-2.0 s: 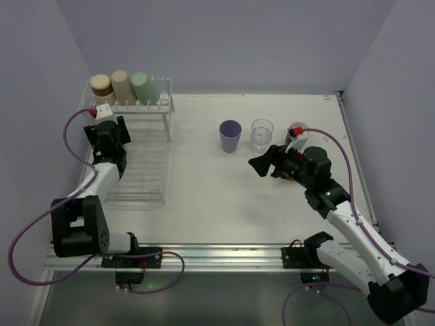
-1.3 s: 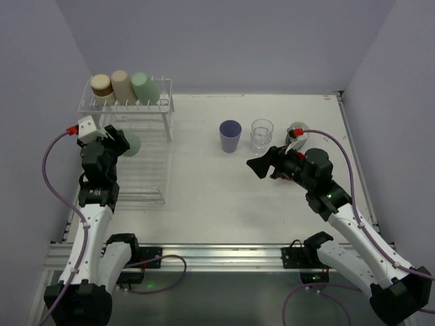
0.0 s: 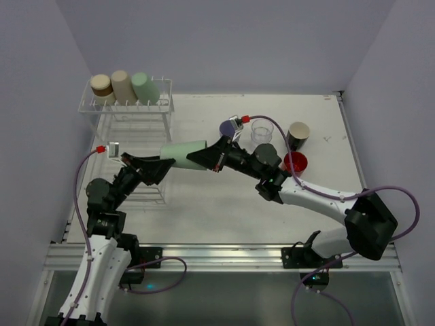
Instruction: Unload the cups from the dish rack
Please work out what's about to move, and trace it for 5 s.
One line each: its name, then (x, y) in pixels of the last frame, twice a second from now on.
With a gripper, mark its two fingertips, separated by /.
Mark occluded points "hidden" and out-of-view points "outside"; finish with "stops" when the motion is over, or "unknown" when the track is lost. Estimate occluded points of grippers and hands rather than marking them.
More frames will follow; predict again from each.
green cup: (184, 155) (225, 105) (236, 120) (233, 129) stops
green cup: (145, 89) (145, 89) (145, 89) (145, 89) (145, 89) (145, 89) (145, 89) (145, 89) (145, 89) (149, 81) (166, 117)
robot's left gripper: (165, 156)/(173, 158) (151, 157)/(171, 162) (152, 161)/(173, 167) (151, 161)/(171, 166) (139, 143)/(162, 144) (126, 74)/(153, 68) (132, 80)/(155, 74) (133, 84)/(156, 79) (136, 81)/(151, 77) (131, 72)/(149, 68) (160, 122)/(168, 123)
robot's right gripper: (189, 155)/(189, 155) (221, 104)/(222, 104) (229, 121)/(230, 120) (224, 129)/(225, 128) (212, 126)/(229, 118) (224, 135)/(240, 126) (220, 140)/(236, 131) (219, 141)/(234, 133) (218, 141)/(234, 133) (213, 136)/(228, 130) (197, 145)/(204, 138)

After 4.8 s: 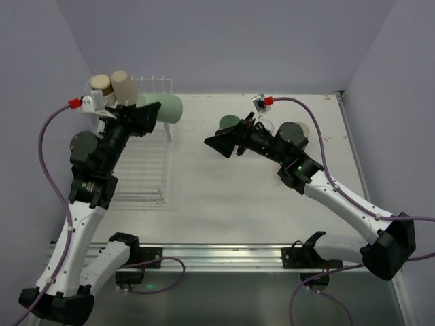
green cup: (160, 108) (180, 135) (202, 147) (223, 160) (229, 166) stops
beige cup: (124, 88) (124, 88) (124, 88) (124, 88) (124, 88) (124, 88) (124, 88) (124, 88) (124, 88) (128, 86) (160, 113)
robot's left gripper: (145, 102)/(158, 101) (170, 132)/(175, 134) (166, 137)/(180, 141) (146, 163)/(167, 166) (145, 163)/(167, 166) (142, 160)/(165, 162) (113, 80)/(142, 74) (107, 85)/(132, 77) (111, 80)/(134, 73) (116, 79)/(132, 74) (141, 99)/(153, 97)
robot's right gripper: (205, 140)/(215, 133) (189, 149)/(193, 143) (193, 148)/(194, 148) (220, 170)/(221, 169) (223, 172)/(223, 171) (214, 172)/(228, 163) (219, 168)/(236, 158) (220, 176)/(235, 167) (219, 176)/(234, 167) (219, 176)/(234, 167) (206, 159)/(219, 150)

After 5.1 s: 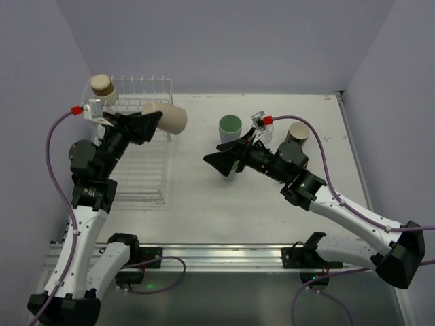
beige cup: (165, 117) (179, 142) (186, 154) (197, 152) (214, 146) (229, 156) (230, 160) stops
robot's left gripper: (150, 111)/(160, 111) (178, 146)/(181, 148) (172, 144)/(176, 147) (182, 147)/(184, 150) (159, 146)/(176, 152) (141, 159)/(164, 163) (140, 160)/(163, 164) (138, 159)/(161, 161) (129, 163)/(153, 159) (101, 171)/(123, 159) (90, 177)/(111, 164)
robot's right gripper: (205, 157)/(216, 147) (193, 153)/(200, 147) (208, 160)/(216, 154) (194, 164)/(198, 159) (209, 145)/(210, 145) (220, 152)/(221, 152) (221, 155)/(221, 155) (218, 159)/(220, 158) (213, 158)/(226, 152) (228, 176)/(239, 169) (225, 177)/(236, 171)

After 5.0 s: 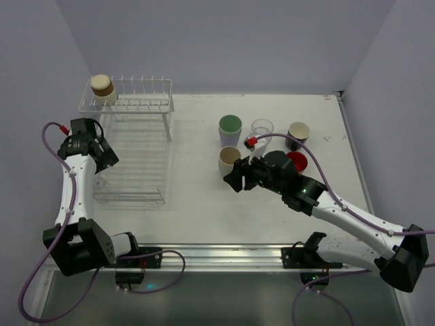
small clear glass: (100, 184) (100, 184) (108, 177) (149, 149) (174, 153) (198, 159) (222, 164) hidden (261, 170) (261, 170) hidden
robot's left gripper: (90, 178)/(111, 165) (93, 185)/(111, 176) (103, 181)/(115, 174) (133, 154)/(143, 149) (191, 159)/(196, 161) (196, 164)/(199, 168) (186, 158)/(197, 169) (164, 160)/(184, 168) (160, 160)/(181, 167) (156, 157)/(178, 161) (130, 84)/(159, 79)
robot's right gripper: (224, 177)/(235, 171) (224, 178)/(235, 172) (223, 179)/(234, 172) (230, 179)/(243, 168) (209, 179)/(217, 169) (206, 170)/(209, 167) (219, 166)/(219, 166) (255, 162)/(255, 162) (254, 169)/(254, 169) (250, 165)/(261, 163) (251, 163)/(264, 162)

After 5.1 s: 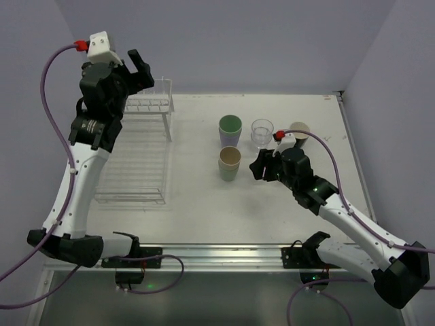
cream cup with brown band: hidden (103, 90) (104, 90) (114, 88) (163, 117) (191, 149) (205, 163) (228, 201) (233, 198) stops
robot's left gripper: (118, 73)/(147, 65) (87, 88)/(112, 76) (92, 90)/(112, 82) (102, 86)/(119, 78) (161, 128)/(170, 127) (187, 148)/(189, 152) (175, 142)/(185, 148) (144, 159)/(168, 161) (143, 162)/(167, 165) (137, 161)/(161, 164) (123, 145)/(148, 151)
robot's right gripper: (250, 165)/(263, 164) (242, 165)/(254, 163) (240, 166)/(252, 164) (237, 166)/(250, 162) (210, 168)/(219, 157) (193, 159)/(197, 152) (204, 166)/(204, 165) (227, 209)/(228, 209) (225, 205)/(227, 203) (213, 198)/(233, 183) (280, 166)/(300, 156)

